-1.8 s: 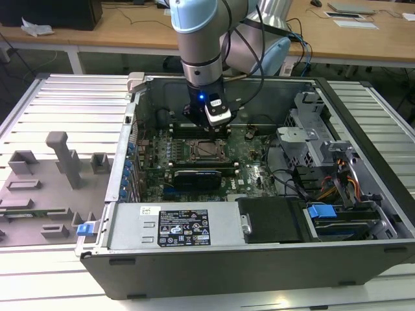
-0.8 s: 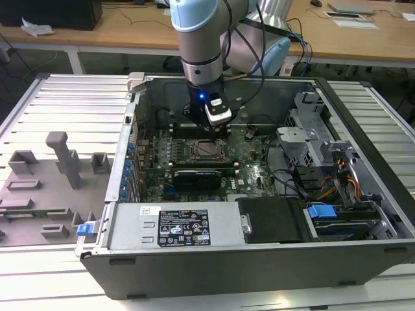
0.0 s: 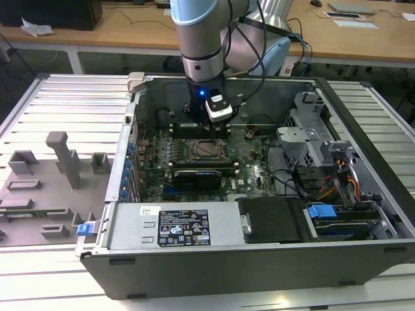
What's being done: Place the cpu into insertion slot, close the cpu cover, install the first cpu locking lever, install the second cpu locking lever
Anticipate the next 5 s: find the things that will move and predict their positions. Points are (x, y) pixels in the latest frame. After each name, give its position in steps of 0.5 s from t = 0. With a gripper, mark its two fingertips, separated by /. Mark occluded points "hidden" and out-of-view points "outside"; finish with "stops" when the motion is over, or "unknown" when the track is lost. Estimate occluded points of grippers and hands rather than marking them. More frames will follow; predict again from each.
gripper: (215, 137)/(215, 137) (215, 140)/(215, 140) (215, 144)/(215, 144) (214, 145)/(214, 145) (208, 146)/(208, 146) (208, 149)/(208, 149) (208, 149)/(208, 149) (208, 149)/(208, 149) (208, 147)/(208, 147) (209, 142)/(209, 142) (209, 142)/(209, 142)

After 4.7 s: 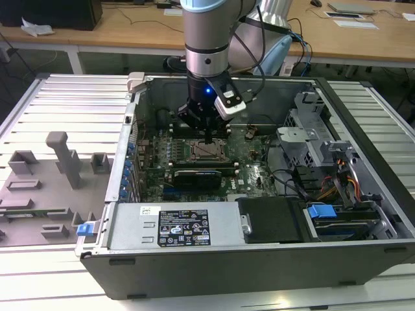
gripper: (209, 142)/(209, 142) (209, 142)/(209, 142) (209, 142)/(209, 142) (209, 142)/(209, 142) (209, 146)/(208, 146) (209, 146)/(208, 146) (209, 148)/(209, 148) (209, 151)/(209, 151) (205, 154)/(204, 154) (202, 159)/(201, 159) (199, 157)/(199, 157)

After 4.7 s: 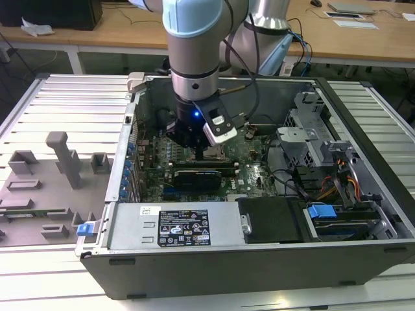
gripper: (200, 158)/(200, 158) (199, 158)/(198, 158) (196, 159)/(196, 159) (195, 161)/(195, 161) (195, 161)/(194, 161) (193, 161)/(193, 161) (192, 160)/(192, 160) (191, 160)/(191, 160) (191, 160)/(190, 160) (190, 160)/(190, 160) (191, 156)/(190, 156)

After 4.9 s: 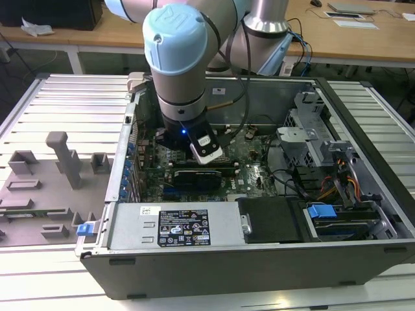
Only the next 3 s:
gripper: (190, 157)/(190, 157) (191, 156)/(191, 156) (197, 157)/(197, 157) (208, 157)/(208, 157) (210, 152)/(210, 152) (210, 147)/(210, 147) (210, 145)/(210, 145)

